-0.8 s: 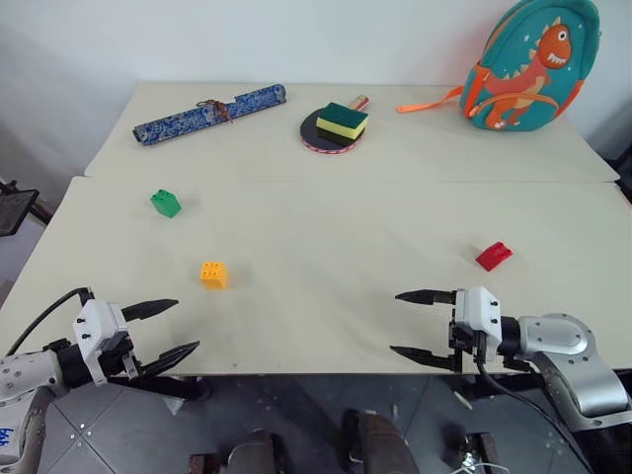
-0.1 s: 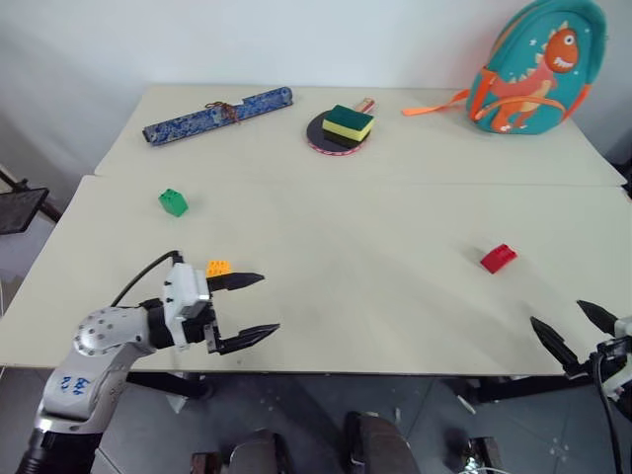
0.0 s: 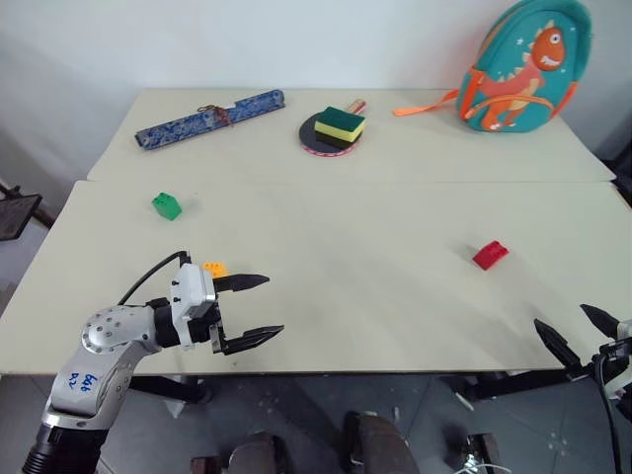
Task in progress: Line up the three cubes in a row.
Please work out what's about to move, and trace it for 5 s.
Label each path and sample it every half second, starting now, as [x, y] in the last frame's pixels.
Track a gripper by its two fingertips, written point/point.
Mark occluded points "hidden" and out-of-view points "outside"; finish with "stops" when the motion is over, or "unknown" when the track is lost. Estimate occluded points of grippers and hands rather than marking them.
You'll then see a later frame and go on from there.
red toy brick: [493, 256] [493, 256] [466, 254] [384, 283] [365, 290] stops
green toy brick: [166, 206] [166, 206] [166, 206] [166, 206] [166, 206] [166, 206] [164, 206] [162, 204] [172, 189] [285, 237] [318, 279]
left gripper: [270, 279]/[284, 326] [275, 275]/[290, 321] [267, 275]/[285, 320] [262, 278]/[279, 323] [183, 262]/[216, 293] [125, 239]/[168, 254] [118, 215]/[159, 219] [155, 201]/[186, 205] [163, 187]/[185, 191] [280, 227]/[289, 246] [317, 268]/[319, 289]
right gripper: [580, 304]/[534, 318] [501, 238]/[470, 260] [454, 245]/[440, 260] [367, 277]/[367, 295] [355, 250]/[357, 292] [381, 236]/[374, 282] [398, 234]/[383, 279] [398, 235]/[381, 281] [392, 247]/[377, 293] [422, 247]/[406, 292] [440, 267]/[424, 312]

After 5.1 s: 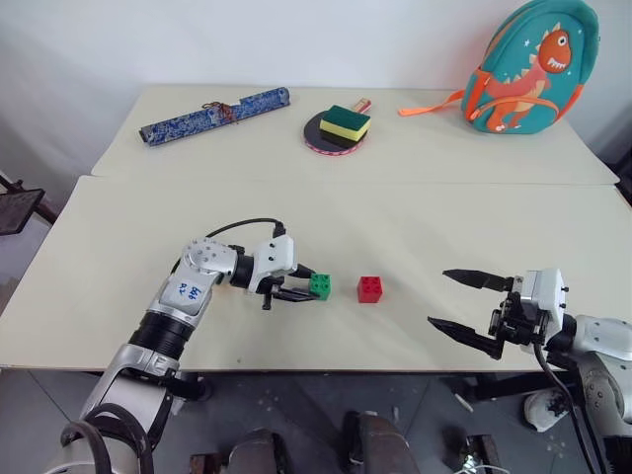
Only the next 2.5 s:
yellow toy brick: [218, 274] [209, 276] [222, 272] [215, 274] [215, 278] [253, 283]
left gripper: [319, 276]/[320, 296] [247, 237]/[258, 277] [138, 295]/[169, 321] [194, 257]/[212, 290] [217, 265]/[226, 290] [255, 274]/[261, 296]
right gripper: [442, 273]/[427, 317] [410, 272]/[402, 320] [368, 263]/[367, 322] [378, 263]/[378, 320] [394, 267]/[388, 321] [406, 271]/[399, 323]

